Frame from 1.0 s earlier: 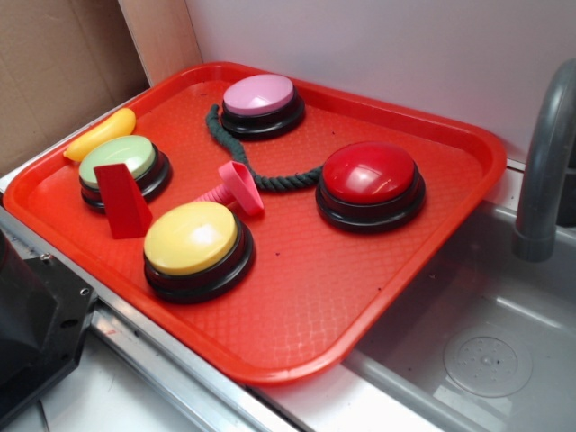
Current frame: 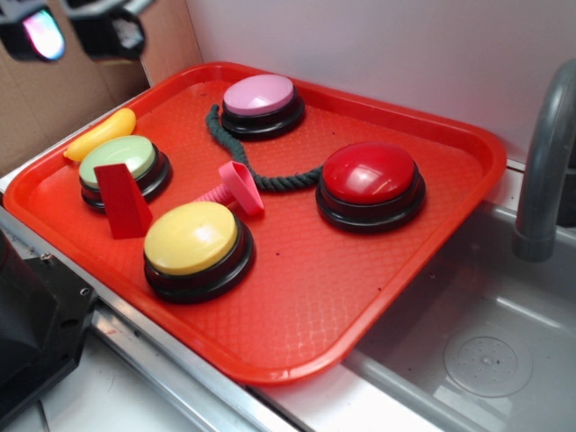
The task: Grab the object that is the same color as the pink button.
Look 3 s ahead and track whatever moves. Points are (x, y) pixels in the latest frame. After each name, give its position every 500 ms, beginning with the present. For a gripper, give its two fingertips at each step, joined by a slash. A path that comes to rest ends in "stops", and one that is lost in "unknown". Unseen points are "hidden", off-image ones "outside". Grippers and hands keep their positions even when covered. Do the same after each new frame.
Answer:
pink toy screw: (232, 190) (232, 190) (232, 190) (232, 190) (232, 192) (226, 186) (207, 154)
robot's right gripper: (59, 66)/(124, 63) (144, 132)/(215, 118) (190, 162)/(258, 150) (215, 191)/(281, 178) (234, 198)/(284, 188) (238, 192)/(268, 186) (195, 115)/(223, 112)

